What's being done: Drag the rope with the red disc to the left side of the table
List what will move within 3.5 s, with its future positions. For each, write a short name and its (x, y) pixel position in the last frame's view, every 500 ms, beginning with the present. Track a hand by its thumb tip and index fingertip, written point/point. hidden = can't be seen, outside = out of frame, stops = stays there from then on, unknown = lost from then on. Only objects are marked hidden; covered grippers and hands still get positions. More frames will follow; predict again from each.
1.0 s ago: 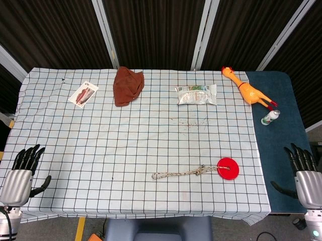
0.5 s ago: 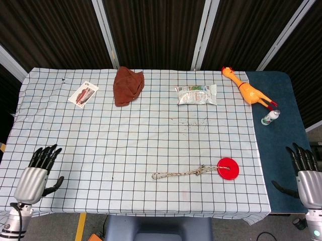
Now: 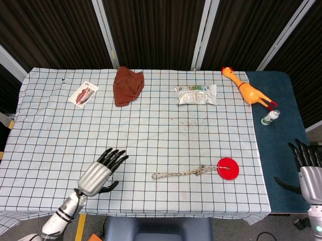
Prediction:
red disc: (228, 169) (228, 169) (228, 169) (228, 169) (228, 169) (186, 168) (110, 163) (78, 163)
knotted beige rope: (190, 172) (190, 172) (190, 172) (190, 172) (190, 172) (147, 162) (66, 159) (38, 157)
left robot hand: (118, 181)/(128, 156) (160, 191)/(174, 168) (160, 183)/(172, 161) (160, 179)/(163, 172) (157, 175)/(158, 172) (107, 158)/(108, 155) (23, 155)/(22, 152) outside
right robot hand: (274, 177)/(289, 143) (284, 178)/(301, 145) (285, 179)/(303, 146) (284, 179)/(301, 146) (284, 178)/(301, 145) (279, 178)/(295, 144) (277, 179)/(292, 146) (275, 180)/(290, 146)

